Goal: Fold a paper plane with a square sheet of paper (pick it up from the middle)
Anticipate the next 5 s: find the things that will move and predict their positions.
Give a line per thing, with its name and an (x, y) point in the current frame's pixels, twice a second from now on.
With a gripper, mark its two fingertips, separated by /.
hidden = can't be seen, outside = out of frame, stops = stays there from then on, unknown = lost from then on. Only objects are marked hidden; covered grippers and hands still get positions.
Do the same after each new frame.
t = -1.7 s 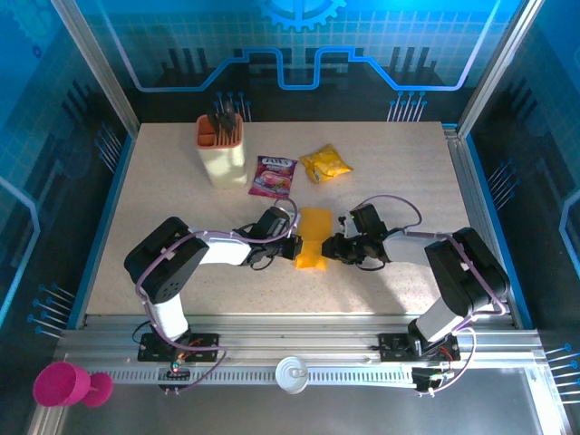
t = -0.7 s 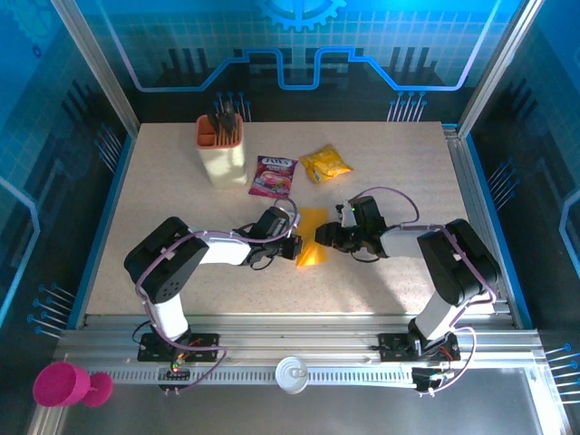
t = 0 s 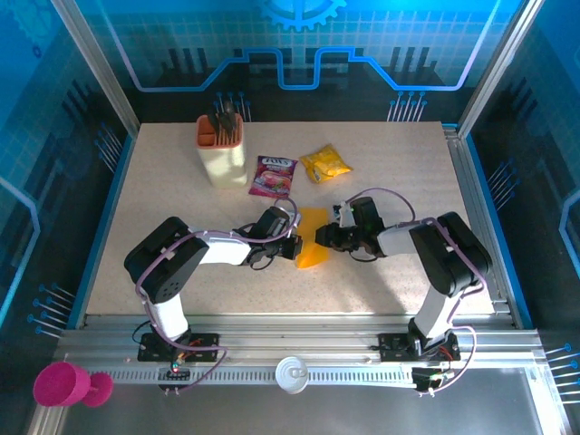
orange paper sheet: (314, 237) (329, 223) (343, 217) (344, 239) (336, 247) (336, 247) (334, 247) (324, 247) stops
robot's left gripper: (300, 245)/(300, 245) (290, 241)/(293, 242) (263, 237)/(274, 235) (246, 242)/(258, 238) (246, 241)/(259, 237) (255, 235)/(274, 231) (272, 233)/(292, 229) (276, 231)/(296, 228) (286, 231)/(306, 228) (294, 233)/(314, 231) (299, 244)/(320, 243)
robot's right gripper: (314, 239)/(319, 241) (320, 235)/(321, 235) (346, 217)/(346, 217) (346, 243)/(347, 243) (304, 247)/(320, 242) (343, 250)/(343, 250) (341, 261)/(342, 261) (328, 257)/(328, 257) (328, 243)/(328, 243) (332, 251)/(332, 251) (331, 250)/(331, 250)

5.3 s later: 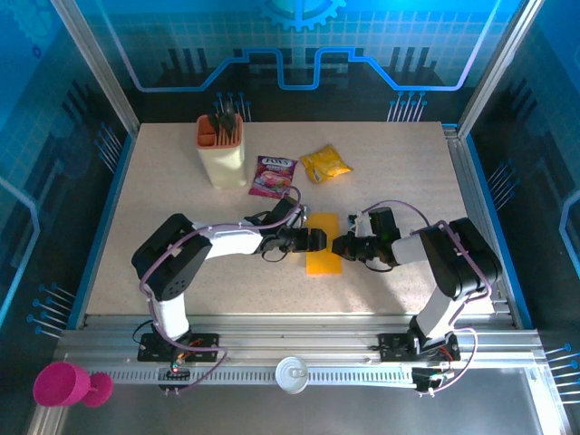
orange paper sheet: (323, 244) (324, 243) (324, 242) (324, 242) (326, 243) (327, 244) (317, 256) (315, 256) (314, 255) (314, 255) (312, 249)
robot's left gripper: (303, 245)/(323, 243) (308, 243)/(328, 242) (309, 241)/(328, 239) (310, 236)/(326, 233) (316, 237)/(319, 236) (315, 240)/(315, 240) (305, 252)/(305, 252) (302, 256)/(302, 256) (301, 254)/(301, 254) (301, 253)/(301, 253) (292, 242)/(300, 238)
robot's right gripper: (330, 250)/(330, 250) (330, 249)/(330, 250) (330, 250)/(330, 250) (330, 250)/(330, 250) (330, 250)/(330, 250) (334, 247)/(334, 247) (316, 266)/(327, 262) (299, 286)/(314, 274) (302, 283)/(311, 276) (306, 273)/(307, 273) (307, 271)/(307, 271)

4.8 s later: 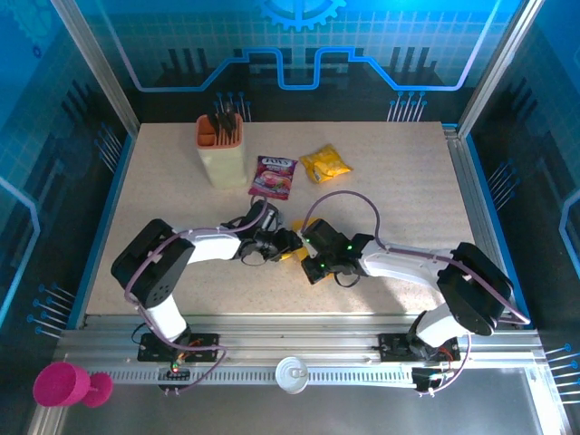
robot's left gripper: (293, 252)/(301, 247) (307, 221)/(309, 220) (308, 236)/(308, 236) (309, 237)/(309, 237) (309, 237)/(309, 237) (309, 237)/(309, 237) (309, 237)/(309, 237) (310, 237)/(310, 237) (309, 236)/(309, 236) (303, 236)/(303, 236) (304, 245)/(304, 245)
robot's right gripper: (308, 267)/(308, 267) (306, 273)/(306, 273) (304, 271)/(304, 271) (313, 258)/(313, 258) (317, 252)/(317, 252) (318, 252)/(318, 252) (318, 256)/(319, 256) stops

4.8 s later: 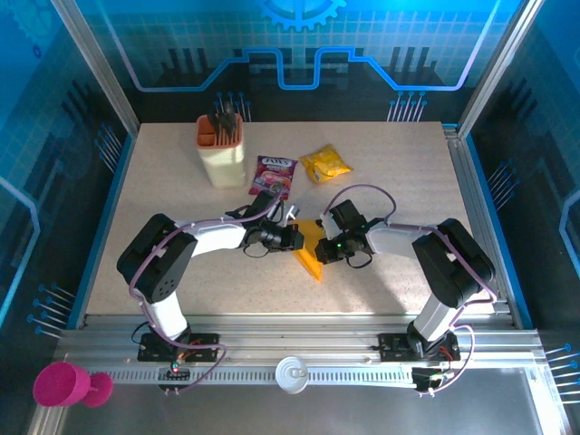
robot's right gripper: (318, 257)/(319, 257) (318, 256)/(318, 256) (318, 252)/(323, 251) (302, 260)/(303, 260) (302, 265)/(302, 265) (308, 265)/(308, 265) (309, 265)/(309, 265) (309, 266)/(309, 266) (315, 274)/(315, 274) (316, 278)/(316, 278) (317, 281)/(318, 281)

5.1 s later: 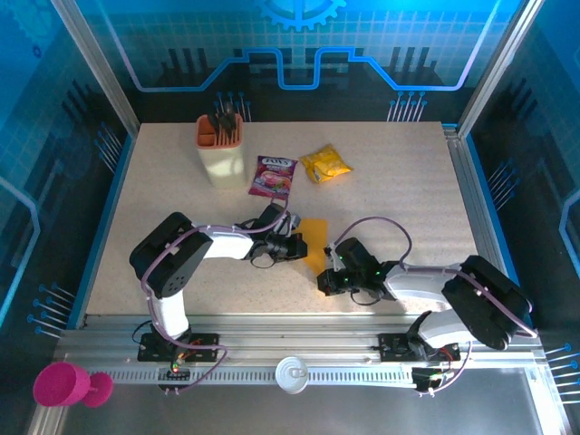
orange paper sheet: (313, 245) (302, 239) (298, 237) (297, 237) (296, 237) (292, 235) (284, 230) (291, 238) stops
robot's left gripper: (305, 253)/(305, 253) (297, 249)/(298, 249) (297, 249)/(297, 249) (297, 249)/(297, 249) (312, 252)/(312, 252) (301, 250)/(301, 250) (295, 246)/(295, 246) (310, 260)/(310, 260) (309, 259)/(309, 259) (294, 253)/(294, 253) (275, 248)/(275, 248)
robot's right gripper: (319, 285)/(320, 285) (334, 278)/(334, 278) (317, 264)/(317, 264) (317, 264)/(317, 264) (316, 264)/(317, 264) (317, 264)/(317, 264) (318, 262)/(318, 262) (321, 256)/(321, 256) (316, 261)/(316, 261) stops

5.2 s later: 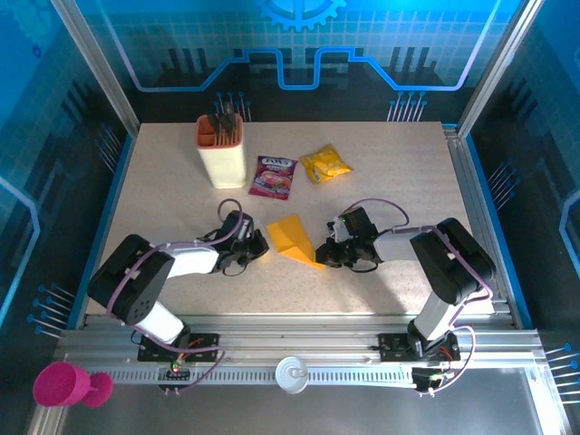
robot's left gripper: (265, 246)/(265, 246) (268, 260)/(278, 255) (271, 260)/(280, 254) (276, 258)/(284, 253) (279, 257)/(283, 254) (277, 257)/(285, 251) (275, 257)/(284, 252) (276, 258)/(282, 253) (276, 258)/(280, 255) (279, 253)/(284, 250) (283, 249)/(283, 249)

